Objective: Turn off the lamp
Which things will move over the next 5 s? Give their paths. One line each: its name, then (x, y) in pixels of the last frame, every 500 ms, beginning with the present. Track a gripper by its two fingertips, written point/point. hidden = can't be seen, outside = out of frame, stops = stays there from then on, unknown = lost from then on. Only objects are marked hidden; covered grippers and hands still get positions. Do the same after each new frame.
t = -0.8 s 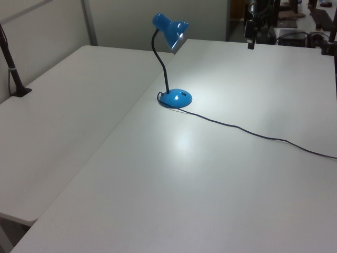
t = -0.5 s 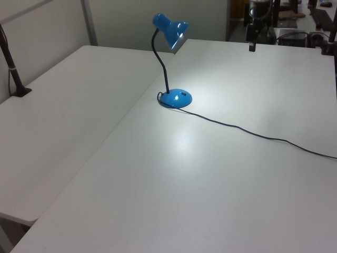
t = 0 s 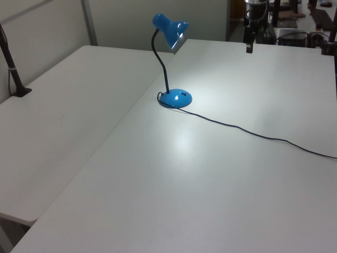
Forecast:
gripper: (260, 42)/(250, 53) (250, 54)/(248, 57) (220, 69)/(219, 69) (198, 79)/(198, 79) (189, 93)/(189, 93) (190, 94)/(190, 94) (188, 95)/(188, 95) stops

